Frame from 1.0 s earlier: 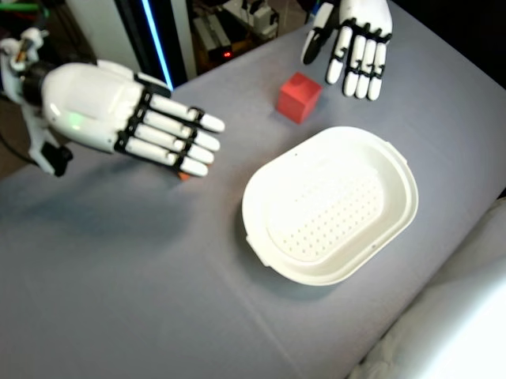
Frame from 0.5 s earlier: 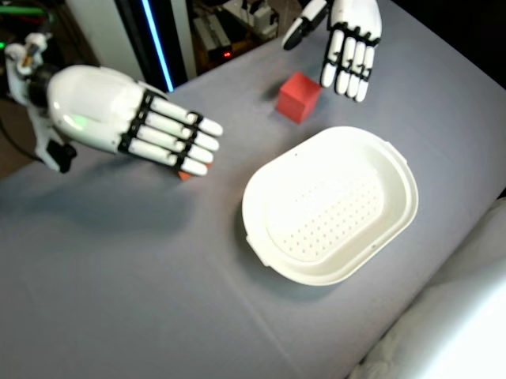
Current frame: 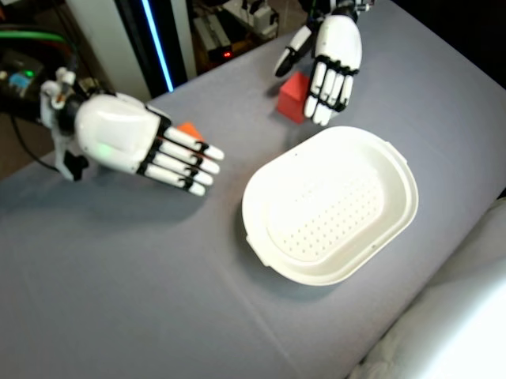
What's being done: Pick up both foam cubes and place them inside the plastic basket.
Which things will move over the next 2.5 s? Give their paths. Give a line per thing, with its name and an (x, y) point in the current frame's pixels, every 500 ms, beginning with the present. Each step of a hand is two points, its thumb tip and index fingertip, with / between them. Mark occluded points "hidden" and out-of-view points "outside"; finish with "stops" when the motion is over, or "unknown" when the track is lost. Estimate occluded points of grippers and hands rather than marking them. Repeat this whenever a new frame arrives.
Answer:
red foam cube: (298, 97) (309, 88) (338, 110) (353, 145) (344, 161) (344, 161)
orange foam cube: (187, 151) (202, 142) (247, 157) (291, 187) (315, 220) (315, 220)
left robot hand: (168, 122)/(223, 156) (184, 121)/(233, 149) (231, 137)/(278, 165) (273, 150)/(322, 196) (271, 117)/(328, 162) (223, 84)/(280, 114)
right robot hand: (277, 75)/(308, 116) (295, 68)/(310, 105) (321, 98)/(340, 131) (334, 129)/(370, 165) (325, 106)/(387, 141) (329, 63)/(398, 77)

